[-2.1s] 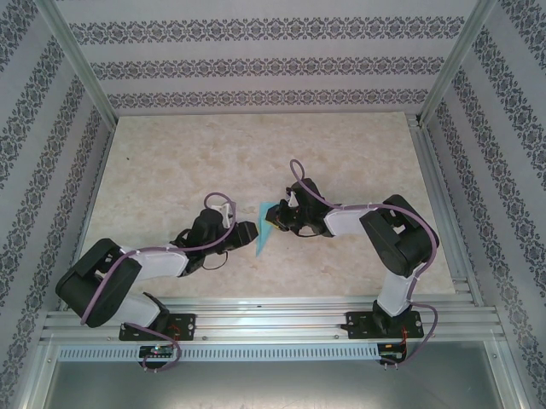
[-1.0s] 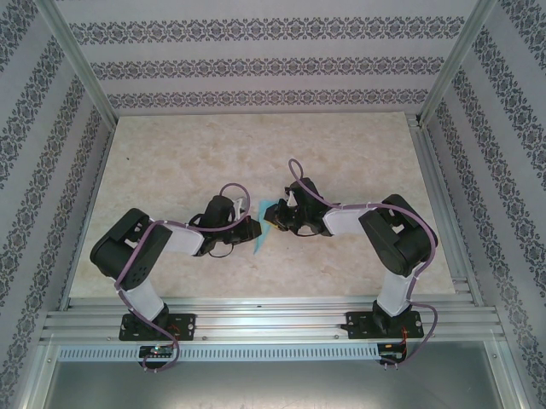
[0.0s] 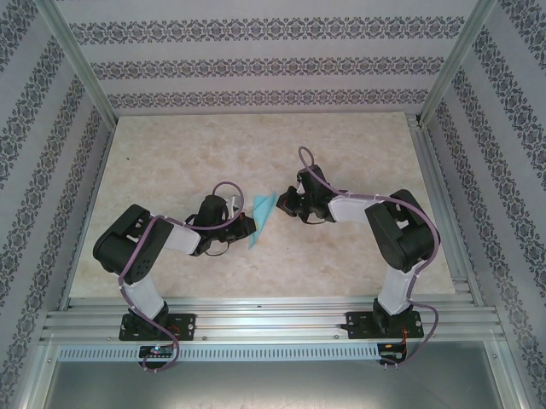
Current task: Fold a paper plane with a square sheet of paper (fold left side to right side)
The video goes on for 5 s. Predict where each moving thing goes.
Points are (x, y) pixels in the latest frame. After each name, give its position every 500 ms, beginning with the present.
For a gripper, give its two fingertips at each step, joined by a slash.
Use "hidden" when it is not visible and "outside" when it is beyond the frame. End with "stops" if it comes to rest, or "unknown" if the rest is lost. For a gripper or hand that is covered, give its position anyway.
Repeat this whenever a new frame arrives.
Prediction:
robot's left gripper: (257, 227)/(257, 227) (257, 227)/(257, 227) (257, 227)/(257, 227) (256, 223)/(256, 223) (256, 224)/(256, 224) (254, 224)/(254, 224) (252, 225)/(252, 225) (254, 222)/(254, 222) (252, 223)/(254, 223) (254, 215)/(257, 213) (251, 214)/(252, 214)

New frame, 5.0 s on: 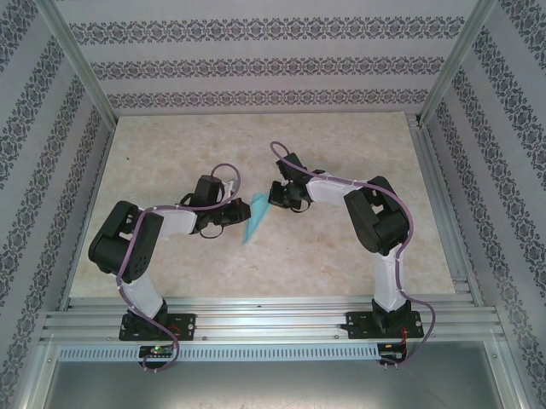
robot's left gripper: (251, 214)/(252, 214) (251, 216)/(251, 216) (252, 217)/(252, 217) (252, 217)/(252, 217) (252, 218)/(252, 218) (253, 218)/(253, 218) (251, 217)/(252, 217) (246, 215)/(247, 214) (254, 233)/(254, 233) stops
robot's right gripper: (272, 203)/(272, 203) (272, 203)/(272, 203) (272, 203)/(272, 203) (270, 202)/(272, 203) (256, 214)/(258, 214) (257, 216)/(259, 217) stops

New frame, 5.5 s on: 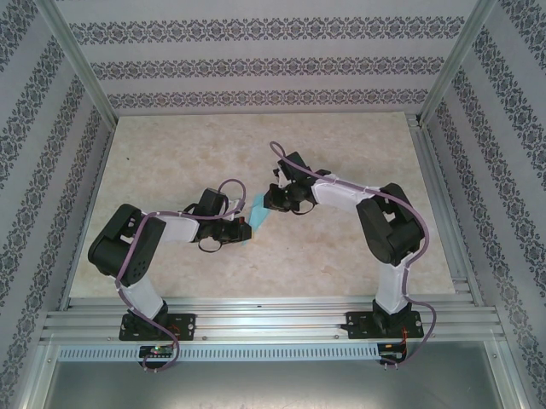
robot's right gripper: (264, 208)/(267, 208) (251, 224)/(253, 224) (252, 226)/(254, 226) (256, 226)/(258, 226) (258, 226)/(260, 226) (270, 216)/(272, 216) (274, 206)/(276, 206) (265, 212)/(268, 212) (271, 207)/(273, 207) (286, 195)/(288, 195) (263, 208)/(266, 207)

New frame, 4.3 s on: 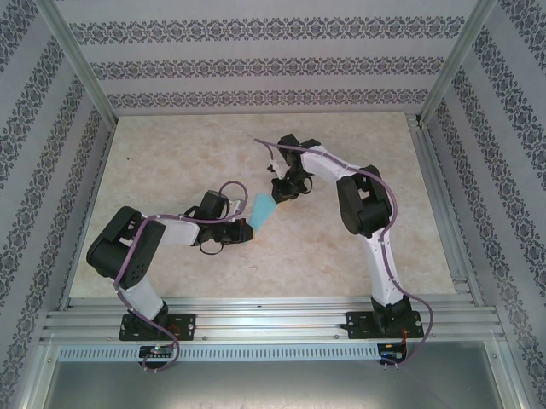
robot's left gripper: (253, 238)/(253, 238) (253, 238)/(253, 238) (253, 238)/(253, 238) (249, 241)/(249, 241) (245, 246)/(245, 246) (236, 258)/(236, 258) (252, 238)/(252, 238) stops
robot's right gripper: (278, 203)/(280, 202) (285, 192)/(288, 192) (263, 217)/(266, 216) (264, 217)/(267, 217) (264, 218)/(267, 217) (268, 214)/(271, 214) (268, 214)/(271, 214) (267, 213)/(271, 213) (259, 219)/(262, 218) (259, 229)/(262, 228) (270, 217)/(273, 216)

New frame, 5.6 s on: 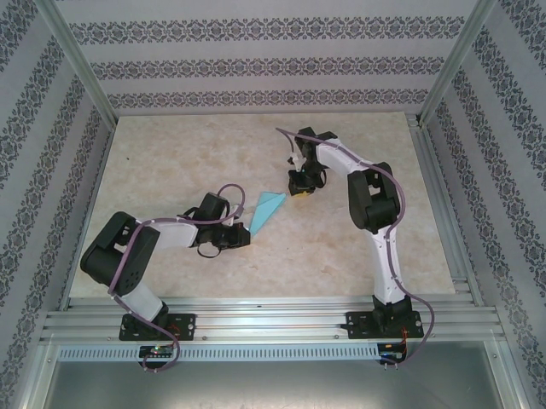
folded light blue paper: (264, 210) (264, 211) (264, 212) (263, 212) (263, 212) (274, 229) (280, 231) (283, 230) (287, 229) (289, 226) (290, 223)
robot's left gripper: (250, 243)/(251, 242) (231, 215)/(243, 213) (195, 221)/(215, 217) (192, 229)/(213, 226) (192, 229)/(214, 226) (218, 229)/(234, 225) (260, 223)/(271, 221) (283, 217)/(287, 216) (288, 213)/(291, 212) stops
robot's right gripper: (293, 196)/(297, 196) (286, 189)/(295, 191) (254, 205)/(268, 210) (254, 212)/(267, 215) (266, 217)/(269, 217) (285, 230)/(285, 230) (291, 227)/(297, 228) (294, 221)/(304, 220) (282, 247)/(298, 243) (281, 248)/(300, 242) (283, 246)/(301, 240)

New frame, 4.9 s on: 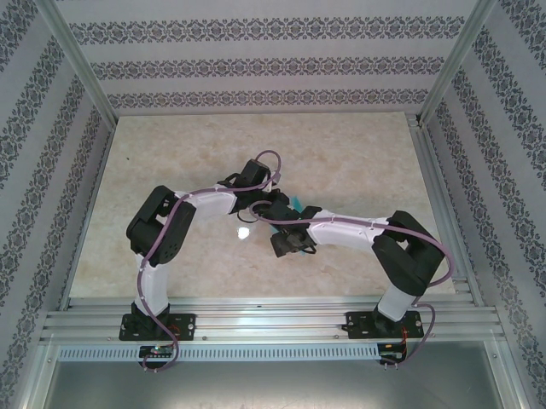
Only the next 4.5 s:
folded light blue paper: (290, 223) (288, 221) (283, 213) (281, 212) (280, 211) (278, 210) (281, 207) (297, 187) (310, 172) (313, 169)
robot's left gripper: (286, 210)/(289, 209) (282, 208)/(287, 207) (258, 195)/(269, 191) (212, 208)/(224, 201) (209, 214)/(222, 208) (208, 217)/(221, 211) (207, 219)/(221, 213) (206, 219)/(221, 213) (185, 220)/(209, 212) (182, 226)/(207, 217)
robot's right gripper: (281, 247)/(301, 240) (290, 240)/(296, 237) (292, 230)/(294, 229) (286, 229)/(295, 226) (274, 222)/(290, 216) (277, 224)/(288, 219) (282, 221)/(289, 218) (291, 213)/(291, 213) (315, 175)/(317, 175) (314, 181)/(317, 181)

